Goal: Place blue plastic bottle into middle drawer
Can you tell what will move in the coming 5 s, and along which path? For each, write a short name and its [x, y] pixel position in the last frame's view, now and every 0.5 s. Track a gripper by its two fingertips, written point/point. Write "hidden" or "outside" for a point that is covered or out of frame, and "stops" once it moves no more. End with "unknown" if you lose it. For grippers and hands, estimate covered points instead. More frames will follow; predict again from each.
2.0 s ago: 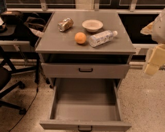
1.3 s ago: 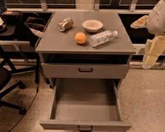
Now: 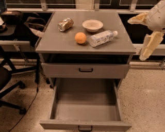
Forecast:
robot gripper with yellow fingers: [128, 21]/[142, 59] [124, 19]/[138, 55] [119, 17]/[132, 50] [114, 16]/[126, 47] [108, 14]/[121, 44] [104, 12]/[117, 42] [104, 12]/[116, 42] [103, 13]/[115, 42] [99, 14]/[111, 42] [98, 19]/[109, 45] [98, 23]/[108, 47]

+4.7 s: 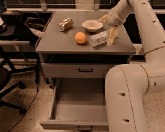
clear plastic bottle with blue label: [102, 38] [102, 38] [102, 39] [103, 39] [103, 39] [102, 39] [101, 38] [99, 32] [97, 29] [101, 29] [104, 30]
robot gripper with yellow fingers: [98, 20]/[109, 46] [98, 24]/[108, 48] [97, 28]/[106, 48] [97, 31]/[104, 46] [97, 34]/[102, 45] [97, 34]/[101, 44] [96, 33]/[100, 43] [94, 27]/[100, 38] [93, 23]/[100, 36] [97, 23]/[105, 36] [100, 24]/[107, 37]

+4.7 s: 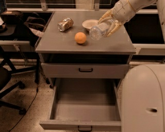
clear plastic bottle with blue label: [102, 29] [105, 30] [108, 31] [109, 32] [110, 32] [109, 41] [107, 48] [106, 55] [108, 62] [107, 70] [107, 76]
robot gripper with yellow fingers: [98, 23]/[106, 36] [101, 24]/[107, 37] [104, 24]/[109, 39] [105, 25]/[108, 40] [106, 24]/[108, 40] [106, 33]/[106, 49] [105, 41]/[103, 55] [104, 49]/[102, 62] [106, 55]/[103, 68] [106, 64]/[102, 76] [106, 70]/[102, 81]

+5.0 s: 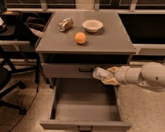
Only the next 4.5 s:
clear plastic bottle with blue label: [107, 76] [107, 80] [106, 83] [105, 85] [103, 87] [102, 91] [102, 95] [102, 97] [103, 96] [103, 95]
robot gripper with yellow fingers: [106, 70]/[102, 81] [106, 74]/[102, 85] [105, 76]/[101, 87] [104, 79]/[99, 89] [102, 82]/[97, 91] [102, 85]/[97, 94] [102, 89]/[97, 97] [102, 90]/[97, 99] [103, 90]/[98, 98] [103, 89]/[98, 97]

